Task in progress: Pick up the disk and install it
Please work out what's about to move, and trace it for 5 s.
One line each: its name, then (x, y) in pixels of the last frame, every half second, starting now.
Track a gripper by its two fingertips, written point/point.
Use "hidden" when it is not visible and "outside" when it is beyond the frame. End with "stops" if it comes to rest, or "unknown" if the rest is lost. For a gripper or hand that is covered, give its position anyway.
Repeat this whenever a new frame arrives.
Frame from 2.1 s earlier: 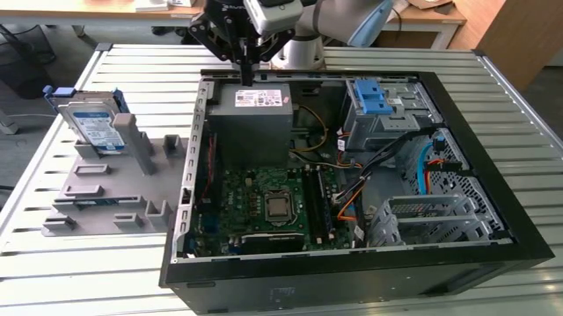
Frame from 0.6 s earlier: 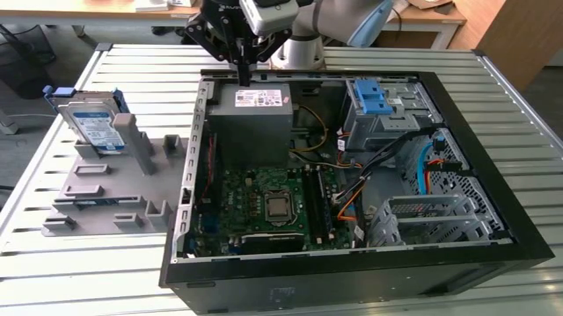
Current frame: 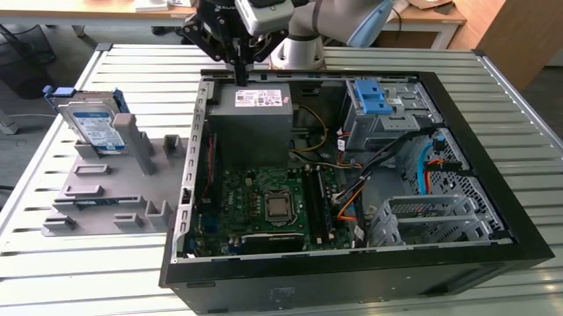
gripper: (244, 83)/(244, 83) (241, 83)/(240, 83) (238, 83)/(238, 83) (236, 83)/(235, 83) (233, 84)/(232, 84) (229, 84)/(229, 84) (226, 85)/(226, 84) (222, 85)/(222, 85) (218, 86)/(217, 86) (212, 86)/(212, 86) (207, 86)/(206, 86)

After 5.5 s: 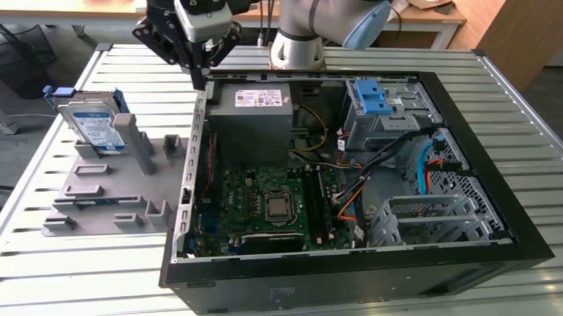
gripper: (203, 86)/(202, 86) (198, 87)/(198, 87) (194, 87)/(193, 87) (190, 87)/(189, 87) (186, 87)/(186, 87) (183, 88)/(182, 88) (179, 88)/(179, 88) (175, 88)/(175, 88) (171, 88)/(171, 88) (167, 88)/(167, 88) (162, 88)/(162, 88)

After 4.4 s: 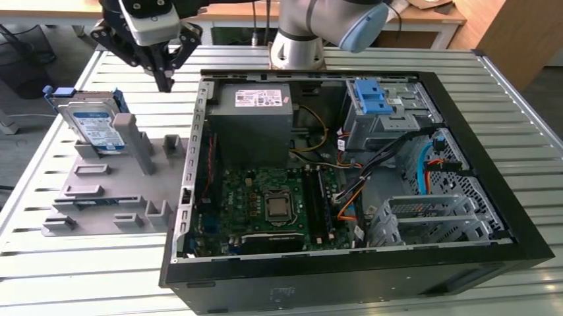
gripper: (168, 88)/(168, 88) (163, 88)/(163, 88) (158, 88)/(158, 88) (152, 87)/(152, 87) (146, 86)/(145, 86) (139, 84)/(138, 84) (133, 83)/(132, 83) (127, 82)/(126, 82) (121, 81)/(120, 81) (114, 81)/(114, 81) (107, 81)/(107, 81)

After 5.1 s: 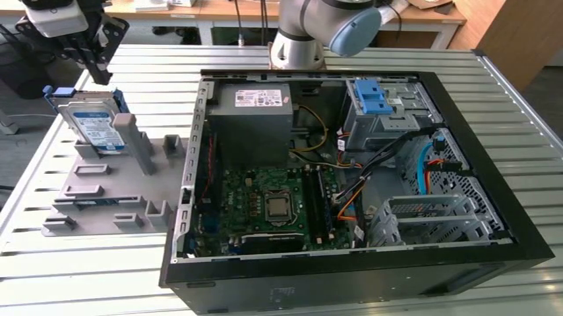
gripper: (105, 81)/(105, 81) (97, 81)/(97, 81) (90, 81)/(89, 81) (81, 81)/(81, 81) (72, 82)/(71, 82) (63, 81)/(63, 81) (57, 81)/(57, 81) stops

